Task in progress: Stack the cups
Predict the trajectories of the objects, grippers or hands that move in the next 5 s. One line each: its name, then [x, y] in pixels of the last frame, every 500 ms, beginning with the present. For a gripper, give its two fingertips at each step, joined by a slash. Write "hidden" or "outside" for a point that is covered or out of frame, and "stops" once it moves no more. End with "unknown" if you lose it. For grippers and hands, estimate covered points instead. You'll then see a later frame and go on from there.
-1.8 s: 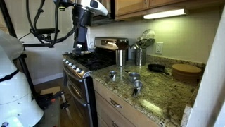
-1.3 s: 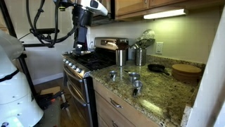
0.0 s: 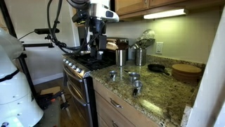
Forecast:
gripper: [100, 59]/[93, 56] [112, 61]/[103, 59] [112, 62]/[103, 60] [119, 67]/[110, 64] [122, 74]/[112, 70] [127, 78]/[116, 75] [136, 86]/[124, 82] [141, 90]/[128, 86] [139, 90]/[127, 86] [139, 91]/[127, 87] [140, 91]/[128, 87]

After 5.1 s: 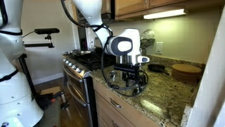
small metal measuring cup: [137, 87] [137, 87] [137, 87] [137, 87] [137, 87] [136, 87] [137, 86] [137, 84] [137, 80] [135, 75] [131, 72]
gripper: [140, 91]/[128, 87] [140, 91]/[128, 87] [141, 92]/[129, 88] [139, 94]/[131, 90] [137, 93]/[134, 92] [137, 93]/[134, 92] [138, 92]/[134, 91] [140, 89]/[136, 88] [139, 85]/[136, 84] [137, 82]/[134, 81] [134, 78]/[130, 78]

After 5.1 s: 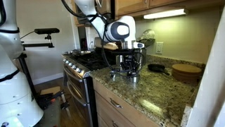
small metal measuring cup: [130, 71] [124, 69] [119, 69] [116, 69] [113, 70] [112, 70] [112, 71] [113, 72] [113, 72] stops
gripper: [133, 78]/[129, 77] [127, 74]/[124, 74] [122, 74]/[118, 73] [118, 73]/[114, 73] [114, 73]/[111, 73] [113, 75]/[110, 74] [113, 75]/[110, 75] [113, 75]/[110, 74] [115, 75]/[112, 75] [117, 75]/[111, 74] [120, 74]/[109, 73]

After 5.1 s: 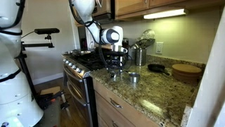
small metal measuring cup: [113, 73] [113, 73] [113, 73] [113, 73] [113, 73] [114, 74] [115, 74] [116, 74] [117, 74] [118, 73] [119, 73]
medium metal measuring cup: [113, 74] [113, 74] [113, 74] [113, 74] [113, 74] [114, 75] [115, 75] [116, 75] [117, 75] [119, 74] [119, 74]
gripper: [120, 74]/[109, 73] [120, 75]/[109, 73] [119, 76]/[109, 74] [119, 77]/[109, 75] [119, 78]/[109, 76] [117, 80]/[110, 78] [115, 80]/[113, 79] [115, 80]/[114, 80] [115, 80]/[114, 79] [117, 79]/[116, 78] [117, 78]/[117, 78]

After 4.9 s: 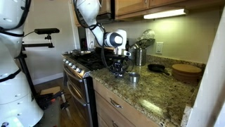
small metal measuring cup: [119, 73] [119, 73] [120, 72] [120, 72] [121, 72] [122, 72] [124, 72] [126, 71] [128, 71] [131, 71] [133, 70]
medium metal measuring cup: [119, 74] [119, 74] [120, 73] [120, 73] [121, 73] [123, 73] [124, 73] [126, 72] [129, 72] [132, 72] [134, 71]
large metal measuring cup: [134, 77] [134, 77] [134, 77] [134, 77] [134, 77] [134, 77] [135, 77] [136, 77] [138, 77] [140, 77] [140, 77]
gripper: [117, 78]/[116, 78] [118, 78]/[117, 77] [118, 77]/[117, 77] [119, 77]/[118, 77] [119, 76]/[118, 76] [120, 75]/[120, 75] [120, 76]/[119, 76] [123, 75]/[122, 74] [124, 74]/[124, 74] [128, 74]/[127, 74] [129, 73]/[129, 73]

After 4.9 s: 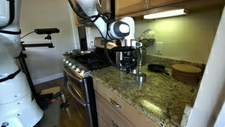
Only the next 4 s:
small metal measuring cup: [133, 70] [135, 69] [137, 69] [139, 71] [139, 71] [140, 73] [141, 74] [139, 75] [139, 75]
medium metal measuring cup: [134, 71] [136, 70] [138, 70] [139, 72] [140, 72] [140, 73] [141, 75] [139, 77] [139, 77]
gripper: [129, 74]/[128, 74] [130, 72]/[130, 72] [133, 73]/[132, 72] [133, 75]/[133, 74] [135, 74]/[134, 74] [135, 75]/[135, 75] [136, 76]/[135, 76] [139, 76]/[133, 74] [141, 75]/[132, 73]

